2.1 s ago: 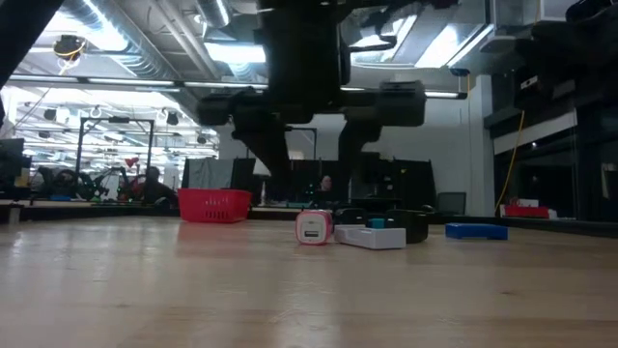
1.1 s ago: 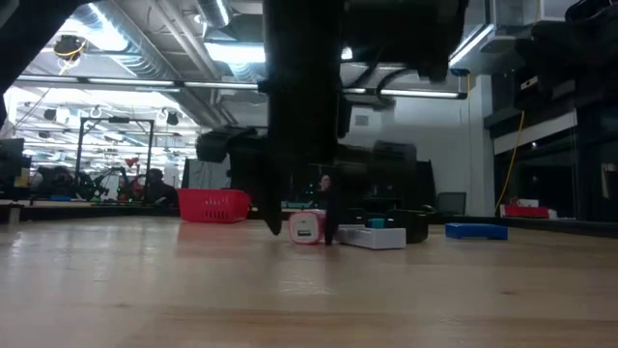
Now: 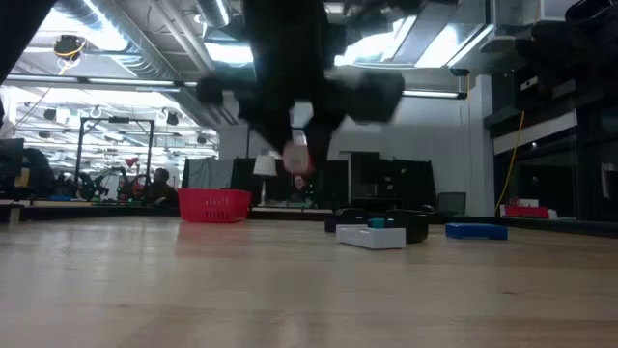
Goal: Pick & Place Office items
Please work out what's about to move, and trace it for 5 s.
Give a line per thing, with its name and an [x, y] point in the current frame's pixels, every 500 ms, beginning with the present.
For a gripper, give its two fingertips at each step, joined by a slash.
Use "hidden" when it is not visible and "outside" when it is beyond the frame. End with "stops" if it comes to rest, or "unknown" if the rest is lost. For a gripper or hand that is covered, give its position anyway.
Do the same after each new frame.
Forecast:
pink and white USB charger: [296, 157] [288, 52] [284, 30] [287, 32] hidden hidden hidden [211, 169] hidden hidden hidden
robot's left gripper: [295, 162]/[316, 166] [292, 54]/[308, 58] [286, 34]/[299, 39] [338, 47]/[351, 49] [390, 71]/[402, 70] [317, 131]/[325, 131] [237, 143]/[244, 143] [217, 170]/[226, 169] [223, 165]/[239, 161] [300, 145]/[318, 142] [370, 175]/[403, 176]
robot's right gripper: [538, 35]/[521, 47] [538, 34]/[521, 46] [538, 34]/[521, 46] [538, 34]/[521, 46] [542, 36]/[524, 47] [521, 66]/[508, 76] [508, 69]/[498, 78] stops

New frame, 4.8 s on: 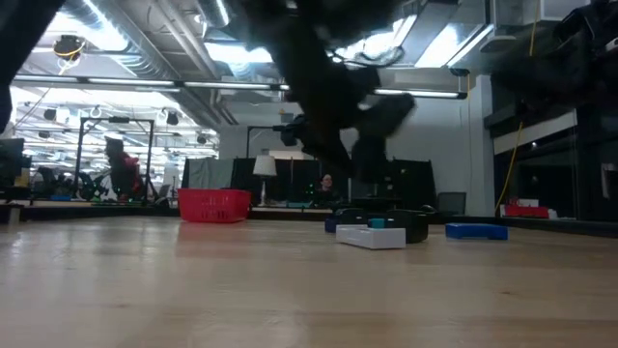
black power adapter: [406, 226] [406, 226] [405, 226] [403, 226] [414, 191] [426, 67] [331, 77] [230, 138] [214, 153] hidden hidden
robot's left gripper: [356, 175]/[385, 176] [367, 176]/[402, 179] [372, 208]/[411, 211] [387, 226]/[428, 227] [409, 223]/[431, 225] [458, 20]/[477, 14] [342, 90]/[353, 86] [225, 146]/[234, 145] [210, 164]/[219, 164] [212, 158]/[229, 157] [232, 160]/[247, 153]
robot's right gripper: [505, 71]/[495, 79] [511, 68]/[500, 77] [511, 68]/[500, 77] [511, 68]/[500, 77] [512, 69]/[501, 77] [516, 67]/[504, 76] [518, 67]/[505, 76] [515, 70]/[503, 79] [509, 80]/[498, 88] [508, 83]/[497, 91] [506, 83]/[495, 91]

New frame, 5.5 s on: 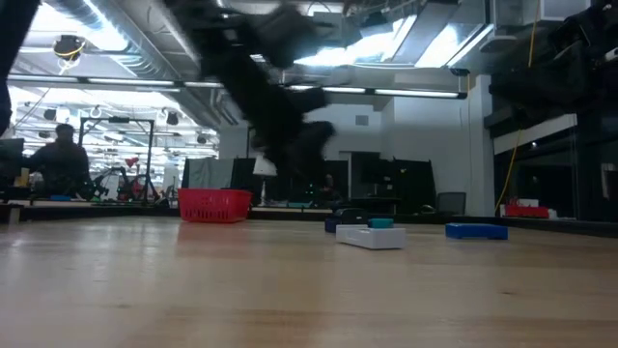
black wall charger: [354, 220] [354, 220] [354, 220] [354, 218] [361, 221] [373, 222] [397, 226] [465, 140] [409, 138] [352, 136] [295, 133]
robot's left gripper: [311, 181]/[330, 187] [341, 177]/[324, 199] [353, 187]/[322, 206] [361, 211]/[331, 230] [371, 211]/[345, 230] [376, 235]/[353, 252] [389, 229]/[377, 246] [451, 143]/[454, 152] [408, 159]/[416, 163] [386, 143]/[396, 144] [295, 140]/[304, 141]

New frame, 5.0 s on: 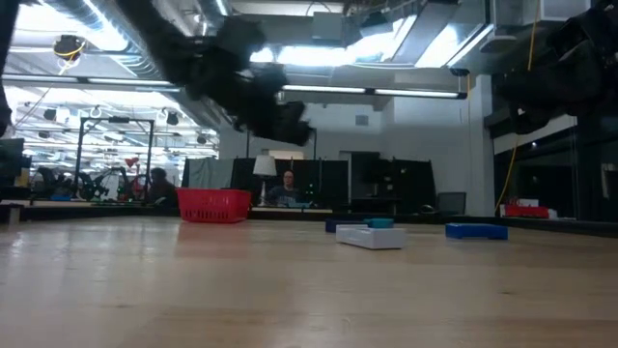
small white box: [370, 237] [370, 237] [370, 237] [370, 237] [370, 237] [370, 237] [370, 237] [370, 237] [371, 205] [373, 124] [376, 44]
robot's left gripper: [295, 140]/[304, 141] [212, 179]/[222, 181] [210, 177]/[228, 179] [272, 34]/[284, 12] [254, 73]/[270, 55] [297, 171]/[312, 175] [385, 179]/[360, 191] [384, 226]/[346, 236] [391, 243]/[350, 252] [374, 244]/[351, 248] [399, 83]/[390, 79]
robot's right gripper: [512, 86]/[501, 94] [512, 86]/[501, 94] [509, 87]/[498, 95] [483, 88]/[480, 93] [475, 94]/[470, 101] [430, 112]/[428, 118] [430, 118]/[427, 125] [428, 111]/[427, 122] [427, 104]/[426, 116] stops

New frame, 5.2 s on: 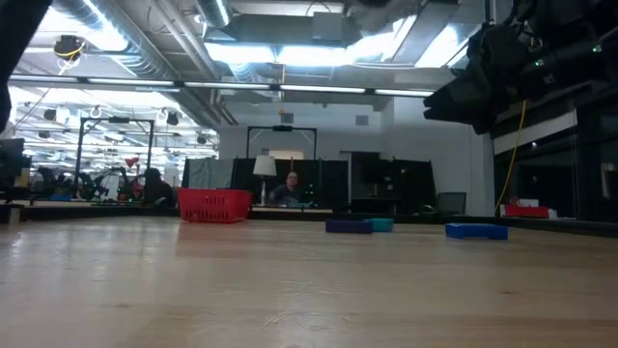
small white box: [377, 12] [296, 51] [202, 87] [10, 101] hidden hidden hidden hidden hidden hidden hidden
robot's left gripper: [396, 12]/[390, 4] [345, 16]/[342, 8] [228, 89]/[223, 82] [10, 127]/outside outside outside outside outside [283, 31]/[268, 16] [307, 92]/[301, 84] [334, 166]/[332, 165]
robot's right gripper: [427, 106]/[427, 118] [427, 107]/[427, 118] [427, 107]/[427, 118] [426, 113]/[427, 126] [414, 132]/[419, 145] [406, 133]/[411, 147] [406, 134]/[411, 147] [407, 133]/[411, 147] [403, 111]/[405, 126] [427, 62]/[424, 75] [457, 32]/[449, 49]

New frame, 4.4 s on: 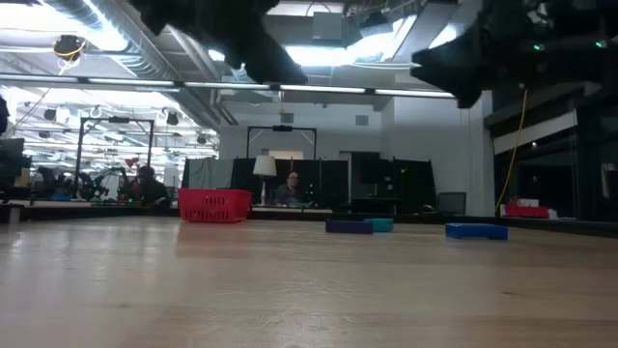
small navy box: [349, 226] [349, 226] [349, 226] [350, 227] [376, 170] [338, 44] hidden hidden hidden hidden hidden
robot's left gripper: [308, 80]/[302, 69] [326, 156]/[323, 153] [348, 205]/[347, 210] [349, 231]/[348, 237] [380, 178]/[378, 175] [346, 53]/[338, 43] outside outside outside outside outside
robot's right gripper: [414, 60]/[412, 74] [457, 32]/[448, 49] [459, 30]/[450, 47] [460, 29]/[450, 47] [460, 29]/[450, 47] [464, 22]/[452, 41] [465, 18]/[453, 37] [465, 18]/[453, 37] [468, 8]/[455, 27] [467, 8]/[454, 29] outside/[461, 21]

